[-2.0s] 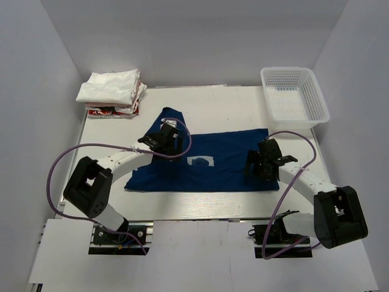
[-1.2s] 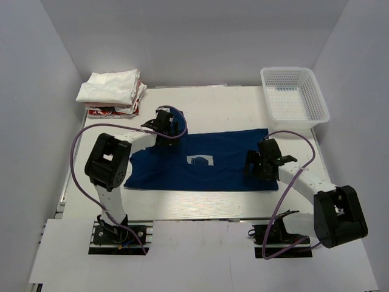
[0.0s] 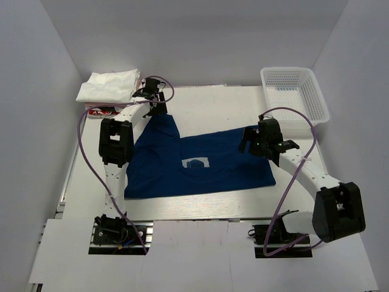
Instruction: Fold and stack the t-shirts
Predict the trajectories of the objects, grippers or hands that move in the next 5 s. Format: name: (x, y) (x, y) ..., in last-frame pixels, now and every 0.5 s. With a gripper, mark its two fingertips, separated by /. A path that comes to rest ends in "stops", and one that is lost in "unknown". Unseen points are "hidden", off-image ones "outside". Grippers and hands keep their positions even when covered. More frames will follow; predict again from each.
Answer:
navy blue t-shirt: (196, 162) (196, 162) (196, 162) (196, 162) (196, 162) (196, 163) (196, 164) (197, 166) (197, 169) (198, 172) (198, 173)
robot's left gripper: (146, 116)/(162, 114) (157, 114)/(157, 114) (158, 120)/(158, 120) (158, 121)/(158, 121) (158, 122)/(158, 122) (156, 123)/(156, 123) (153, 133)/(153, 133) (146, 145)/(146, 145) (140, 157)/(140, 157) (144, 185)/(144, 185) (134, 188)/(150, 174)
robot's right gripper: (240, 148)/(257, 151) (239, 150)/(256, 153) (239, 134)/(257, 138) (240, 122)/(256, 128) (243, 122)/(258, 129) (249, 129)/(251, 129) (253, 136)/(253, 136) (257, 136)/(257, 136) (259, 138)/(259, 138) (260, 151)/(260, 151) (254, 148)/(272, 155)

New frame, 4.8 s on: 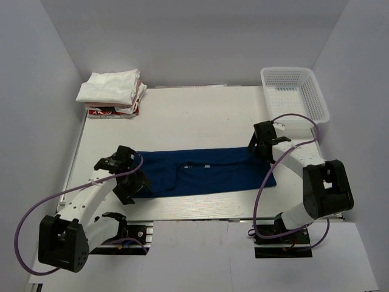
navy blue t-shirt: (198, 173) (198, 173) (198, 158) (196, 145) (197, 145) (198, 145) (198, 145) (198, 145) (198, 145) (197, 143) (196, 131)
robot's left gripper: (135, 202)/(150, 189) (147, 169)/(162, 158) (165, 137)/(179, 128) (192, 99)/(199, 90) (193, 97)/(202, 88) (183, 65)/(198, 58) (169, 175)/(185, 169) (173, 203)/(187, 199) (185, 202)/(185, 202) (184, 198)/(184, 198) (188, 165)/(188, 165)
robot's right gripper: (253, 152)/(270, 160) (243, 143)/(261, 147) (230, 159)/(246, 163) (204, 206)/(217, 199) (201, 206)/(213, 196) (205, 174)/(223, 170) (218, 187)/(235, 186) (217, 193)/(233, 192) (221, 194)/(229, 194) (226, 191)/(226, 191) (219, 161)/(219, 161)

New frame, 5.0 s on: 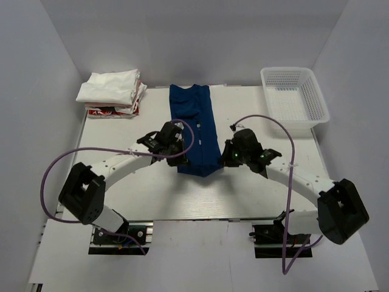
navy blue t-shirt: (196, 131) (195, 123) (195, 121) (194, 120) (194, 120) (194, 120) (194, 120) (193, 120) (193, 123) (194, 138) (194, 142)
robot's left gripper: (188, 165)/(188, 165) (179, 135)/(179, 135) (175, 129)/(175, 129) (167, 125)/(184, 121) (159, 139)/(176, 135) (177, 159)/(188, 156) (176, 156)/(184, 153) (172, 155)/(181, 153) (177, 153)/(177, 153) (177, 175)/(177, 175) (176, 154)/(176, 154)
robot's right gripper: (219, 161)/(219, 161) (213, 128)/(213, 128) (212, 117)/(212, 117) (201, 111)/(216, 113) (202, 135)/(217, 136) (210, 145)/(225, 147) (210, 145)/(222, 147) (213, 148)/(216, 149) (215, 149)/(215, 149) (219, 172)/(219, 172) (218, 145)/(218, 145)

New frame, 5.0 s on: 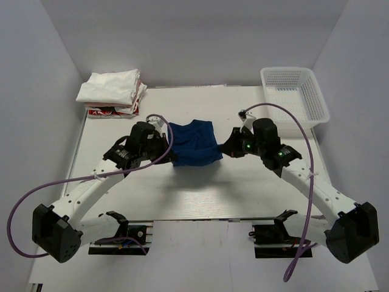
navy blue t-shirt: (194, 143) (194, 137) (192, 130) (191, 127) (191, 126) (191, 126) (192, 126) (193, 127) (193, 127) (194, 127) (177, 120)
robot's left gripper: (177, 157)/(177, 157) (172, 131)/(172, 131) (169, 116)/(169, 116) (171, 112)/(171, 112) (164, 110)/(181, 106) (168, 116)/(184, 112) (172, 137)/(187, 132) (170, 135)/(185, 130) (168, 127)/(183, 125) (179, 126)/(179, 126) (164, 119)/(164, 119)
robot's right gripper: (219, 148)/(219, 148) (215, 122)/(215, 122) (210, 107)/(210, 107) (210, 109)/(210, 109) (211, 107)/(217, 110) (202, 109)/(214, 114) (200, 132)/(209, 140) (204, 131)/(215, 136) (210, 136)/(222, 140) (215, 141)/(229, 145) (220, 143)/(234, 146)

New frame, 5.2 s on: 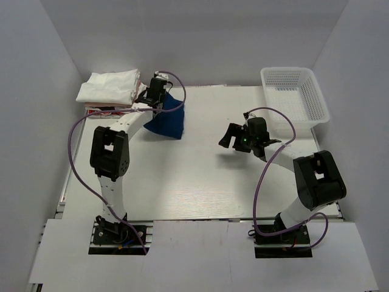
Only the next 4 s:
navy blue t-shirt: (167, 117) (140, 90) (133, 80) (126, 83) (119, 85) (115, 85) stops
robot's left gripper: (152, 105)/(152, 105) (134, 80)/(134, 80) (122, 63)/(122, 63) (107, 71)/(107, 71) (94, 81)/(94, 81) (80, 82)/(98, 79) (75, 81)/(93, 76) (82, 83)/(99, 77) (102, 89)/(121, 81)
robot's right gripper: (220, 143)/(234, 146) (220, 144)/(234, 147) (218, 145)/(232, 148) (217, 143)/(231, 146) (215, 141)/(229, 145) (214, 142)/(228, 145) (212, 142)/(226, 146) (216, 135)/(231, 138) (225, 149)/(239, 152)

